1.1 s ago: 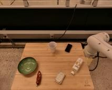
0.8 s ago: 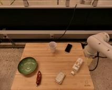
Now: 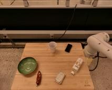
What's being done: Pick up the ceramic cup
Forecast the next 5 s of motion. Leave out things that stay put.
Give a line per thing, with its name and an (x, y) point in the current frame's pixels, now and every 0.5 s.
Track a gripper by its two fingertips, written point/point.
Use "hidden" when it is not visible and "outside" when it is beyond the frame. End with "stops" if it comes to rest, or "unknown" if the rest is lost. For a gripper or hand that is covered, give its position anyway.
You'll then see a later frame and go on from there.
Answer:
robot's right gripper: (87, 65)/(84, 52) (87, 65)/(84, 52) (82, 61)/(78, 48) (79, 58)/(75, 46) (76, 56)/(71, 45) (72, 55)/(67, 44) (69, 54)/(63, 43) (67, 54)/(61, 43) (65, 53)/(58, 43) (63, 53)/(56, 44) (62, 53)/(54, 44)

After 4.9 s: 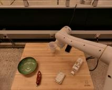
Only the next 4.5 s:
white cup: (53, 47) (53, 47) (53, 47) (53, 47) (53, 47) (53, 47) (52, 47) (52, 48) (52, 49) (52, 50)
robot's right gripper: (63, 53)/(55, 44) (60, 53)/(52, 45) (60, 53)/(52, 46) (60, 54)/(51, 47) (60, 54)/(52, 48) (60, 55)/(51, 48) (59, 55)/(51, 49) (59, 55)/(51, 49) (56, 53)/(54, 51) (56, 51)/(55, 51)

